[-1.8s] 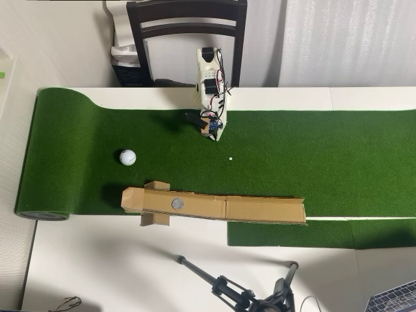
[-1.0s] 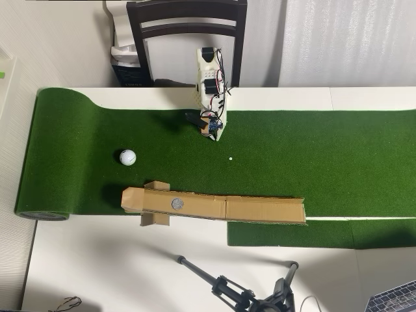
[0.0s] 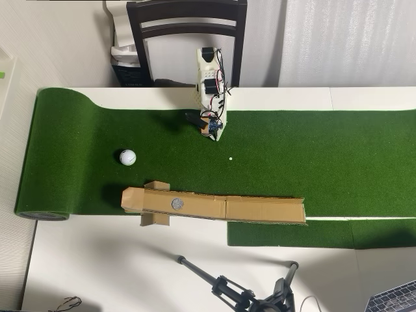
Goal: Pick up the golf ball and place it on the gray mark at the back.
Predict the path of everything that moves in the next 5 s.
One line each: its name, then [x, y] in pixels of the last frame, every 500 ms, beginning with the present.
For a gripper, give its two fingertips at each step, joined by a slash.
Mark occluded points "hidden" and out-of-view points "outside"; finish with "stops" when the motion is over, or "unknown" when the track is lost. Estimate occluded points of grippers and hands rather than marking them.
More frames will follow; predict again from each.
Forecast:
gripper: [217, 141]/[217, 141] [217, 141]/[217, 141] [221, 140]/[197, 139] [220, 135]/[193, 134] [207, 125]/[179, 120] [200, 123]/[171, 117] [193, 140]/[163, 131] [173, 143]/[144, 130] [156, 133]/[129, 118] [137, 142]/[113, 125] [122, 155]/[98, 138]

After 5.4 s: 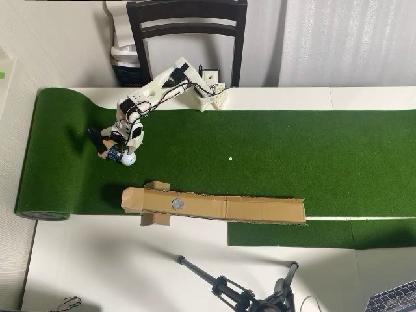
gripper: [127, 154]/[102, 138] [132, 155]/[106, 141] [139, 159]/[114, 148] [139, 160]/[114, 149] [136, 165]/[110, 155] [136, 166]/[110, 157] [140, 163]/[115, 157] [140, 161]/[116, 155] [140, 162]/[123, 157] [139, 162]/[124, 158] [131, 167]/[115, 163]

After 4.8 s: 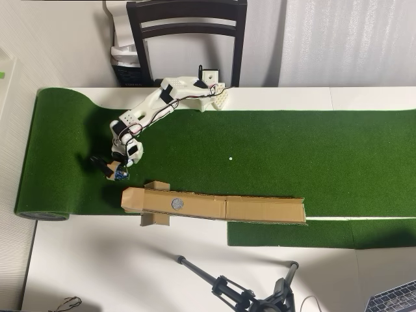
white golf ball: [127, 159] [132, 163] [136, 174] [153, 184] [170, 195] [182, 201] [187, 202] [188, 203] [187, 203] [182, 202] [183, 202]
gripper: [133, 163]/[118, 159] [132, 175]/[114, 170] [142, 184]/[122, 179] [169, 197]/[148, 194] [184, 209]/[165, 209] [188, 206]/[169, 206] [194, 206]/[176, 208] [197, 204]/[179, 206] [195, 204]/[178, 206] [192, 204]/[175, 205] [192, 208]/[175, 209]

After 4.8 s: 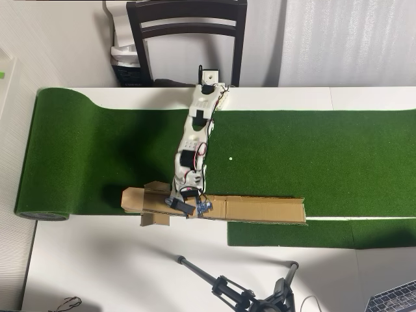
white golf ball: [183, 202] [184, 202] [196, 204] [267, 208] [359, 210] hidden hidden hidden hidden hidden hidden
gripper: [191, 206]/[174, 207] [192, 208]/[175, 209] [191, 208]/[167, 210] [186, 200]/[155, 204] [184, 184]/[150, 185] [185, 148]/[149, 143] [184, 110]/[150, 100] [191, 109]/[161, 98] [197, 130]/[170, 124] [211, 146]/[185, 148] [216, 149]/[191, 153]

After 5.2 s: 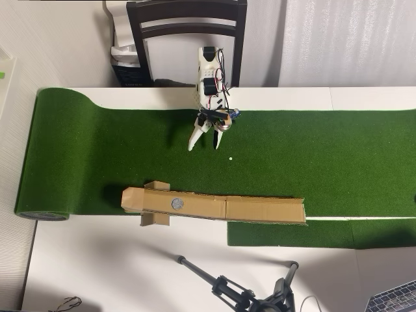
gripper: [215, 150]/[191, 154] [215, 146]/[196, 148] [215, 142]/[206, 143] [215, 140]/[213, 140] [208, 140]/[208, 140] stops

